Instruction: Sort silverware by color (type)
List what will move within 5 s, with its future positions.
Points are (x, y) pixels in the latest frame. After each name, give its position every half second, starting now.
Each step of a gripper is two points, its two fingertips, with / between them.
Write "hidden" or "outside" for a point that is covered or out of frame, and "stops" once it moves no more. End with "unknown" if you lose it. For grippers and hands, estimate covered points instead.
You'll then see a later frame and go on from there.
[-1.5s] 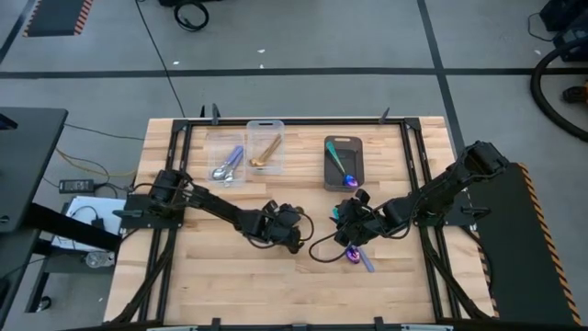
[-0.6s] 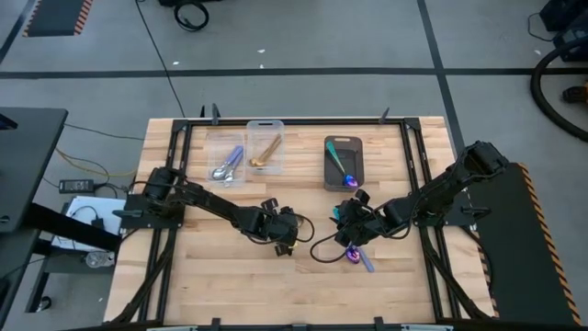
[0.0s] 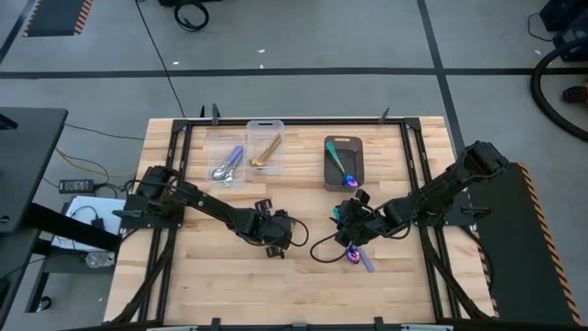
gold spoon: hidden hidden (274, 207) (273, 192) (271, 166) (271, 141) (269, 145) (267, 147) (266, 149) (266, 149) hidden
robot's left gripper: (279, 226)/(279, 227) (279, 223)/(279, 223) (278, 207)/(278, 207) (271, 186)/(271, 187) (268, 159)/(268, 159) (270, 138)/(270, 138) (271, 132)/(272, 132) (269, 138)/(270, 139) (266, 138)/(271, 143) (269, 126)/(275, 131) (300, 170)/(301, 179)

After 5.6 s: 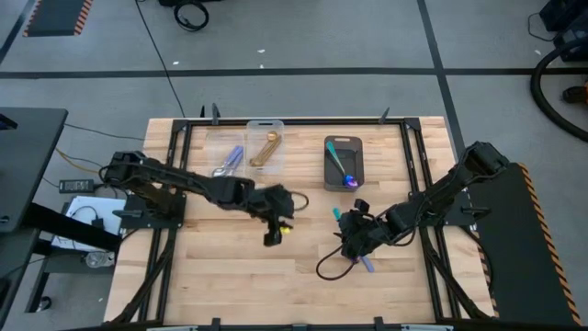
silver spoon with lavender handle: (359, 249) (359, 249) (359, 249) (359, 249) (359, 249) (359, 249) hidden hidden hidden hidden (335, 231)
robot's left gripper: (293, 219)/(293, 228) (288, 240)/(287, 250) (293, 240)/(292, 250) (293, 236)/(293, 246) (294, 233)/(294, 243) (294, 233)/(293, 243) (292, 233)/(292, 243) (288, 239)/(288, 249) (294, 240)/(294, 250) (298, 240)/(298, 249) (307, 246)/(307, 256)
robot's right gripper: (334, 234)/(337, 222) (351, 237)/(355, 226) (361, 238)/(366, 228) (365, 238)/(371, 227) (366, 238)/(372, 228) (356, 246)/(361, 236) (356, 245)/(362, 235) (362, 244)/(365, 238) (362, 237)/(362, 237) (360, 231)/(360, 231) (342, 227)/(342, 227)

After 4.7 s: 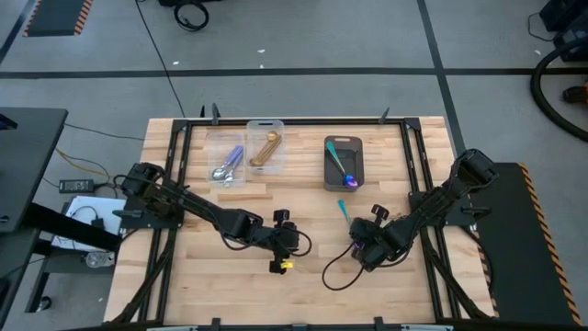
silver spoon with lavender handle: hidden (335, 231) (328, 227) (321, 222) (318, 220) (317, 220) (308, 218) (286, 198) hidden hidden hidden
robot's left gripper: (299, 240)/(298, 249) (307, 246)/(307, 256) (304, 242)/(304, 252) (312, 231)/(314, 245) (321, 223)/(324, 237) (326, 224)/(327, 227) (320, 224)/(321, 226) (298, 202)/(298, 204) (260, 181)/(261, 183) (233, 171)/(235, 173) (223, 163)/(224, 165)
robot's right gripper: (357, 229)/(357, 229) (333, 226)/(333, 226) (321, 219)/(321, 219) (313, 220)/(313, 220) (315, 218)/(315, 218) (313, 217)/(313, 217) (317, 222)/(319, 211) (322, 219)/(327, 204) (321, 221)/(325, 207) stops

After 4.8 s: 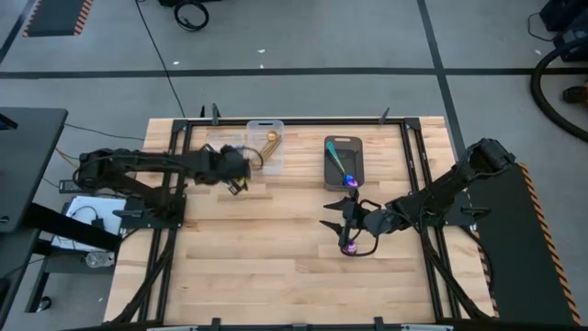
robot's left gripper: (227, 165)/(229, 167) (224, 162)/(225, 163) (222, 173)/(224, 175) (221, 173)/(225, 176) (223, 165)/(231, 172) (245, 169)/(251, 177) (266, 181)/(272, 190) (273, 202)/(277, 213) (285, 217)/(287, 229) (287, 217)/(289, 229) (284, 228)/(286, 240)
robot's right gripper: (320, 221)/(324, 207) (319, 220)/(323, 206) (319, 220)/(322, 206) (319, 220)/(322, 206) (319, 220)/(322, 206) (321, 223)/(324, 209) (330, 227)/(334, 214) (339, 234)/(343, 223) (345, 230)/(352, 220) (344, 232)/(352, 222) (348, 236)/(353, 229)

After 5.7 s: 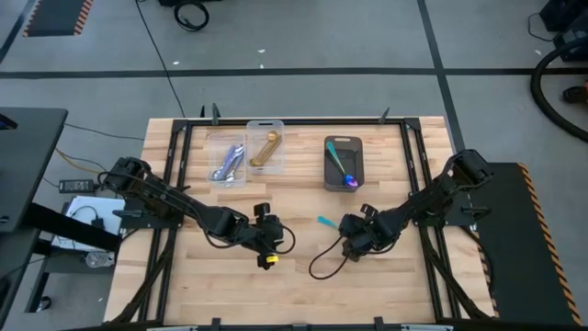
iridescent spoon with teal handle: (344, 231) (341, 226) (338, 205) (337, 181) (339, 159) (342, 152) (345, 157) (345, 164) stops
robot's left gripper: (282, 229)/(284, 241) (282, 228)/(284, 240) (283, 227)/(284, 240) (283, 227)/(284, 240) (283, 227)/(284, 240) (283, 227)/(284, 240) (284, 224)/(285, 236) (284, 225)/(285, 237) (275, 217)/(275, 227) (257, 204)/(257, 214) (242, 193)/(243, 202)
robot's right gripper: (349, 233)/(349, 232) (347, 230)/(347, 230) (342, 210)/(342, 210) (340, 186)/(341, 186) (342, 163)/(342, 162) (342, 152)/(342, 151) (346, 161)/(346, 161) (345, 164)/(349, 160) (349, 156)/(352, 152) (366, 156)/(367, 152) (379, 157)/(380, 153)

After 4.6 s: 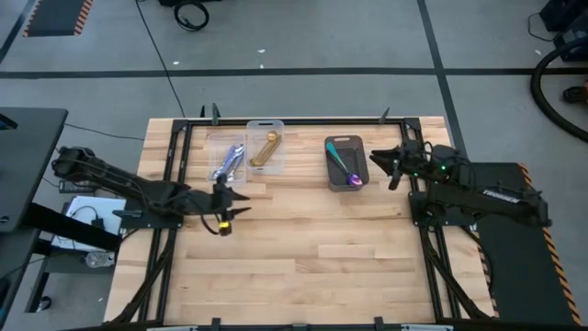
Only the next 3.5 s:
robot's left gripper: (251, 200)/(252, 209) (239, 189)/(241, 198) (236, 186)/(237, 194) stops
robot's right gripper: (369, 156)/(370, 152) (385, 147)/(386, 145) (369, 162)/(370, 160) (371, 156)/(372, 155) stops

